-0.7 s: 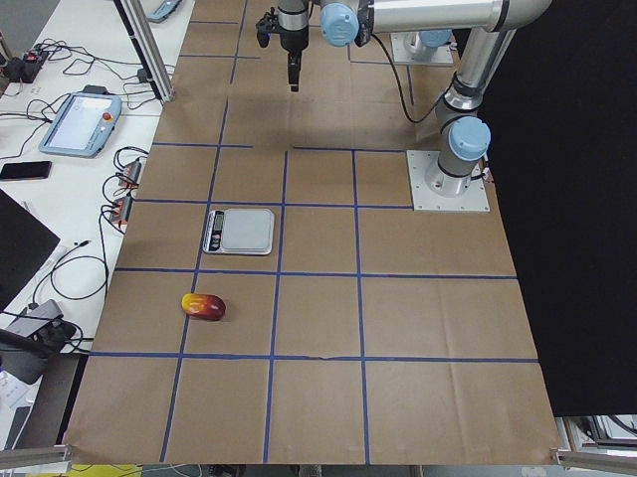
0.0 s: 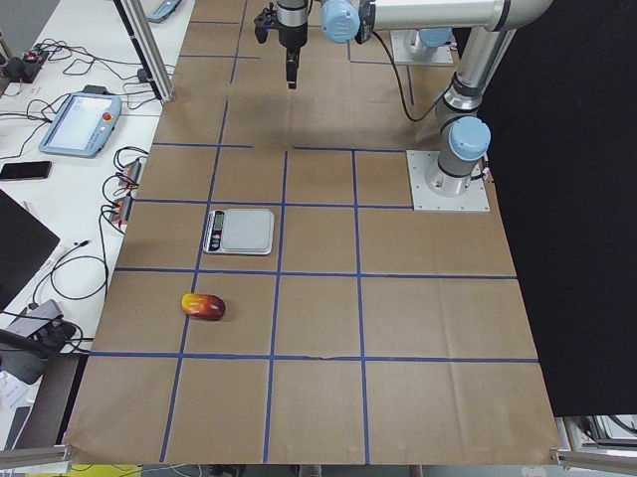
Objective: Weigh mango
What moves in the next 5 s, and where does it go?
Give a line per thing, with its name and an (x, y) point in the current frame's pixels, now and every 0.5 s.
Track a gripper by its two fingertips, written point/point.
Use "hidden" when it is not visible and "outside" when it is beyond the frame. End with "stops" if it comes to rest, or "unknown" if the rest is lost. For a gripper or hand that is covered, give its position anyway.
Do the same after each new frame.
red and yellow mango: (204, 306) (204, 306) (204, 306) (204, 306) (204, 307) (203, 308) (203, 309) (215, 273) (228, 237) (236, 218) (237, 222)
black robot gripper: (293, 88)/(293, 81) (267, 139)/(264, 132) (242, 189)/(236, 183) (190, 277)/(196, 266) (185, 301)/(194, 285) (189, 313)/(198, 294) (192, 326)/(202, 302) (206, 291)/(214, 267) (220, 256)/(225, 232) (228, 236)/(232, 213) (229, 236)/(232, 215)

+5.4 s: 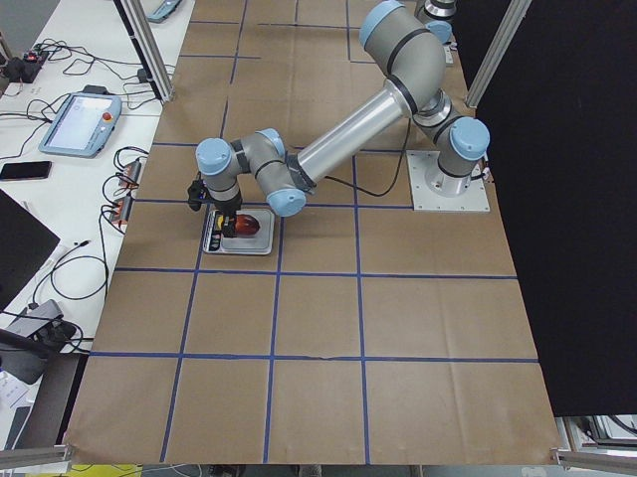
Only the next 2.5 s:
black robot gripper: (229, 236)/(232, 217) (247, 183)/(248, 169) (265, 130)/(264, 121) (280, 97)/(280, 91) (294, 90)/(294, 85) (302, 86)/(302, 81)

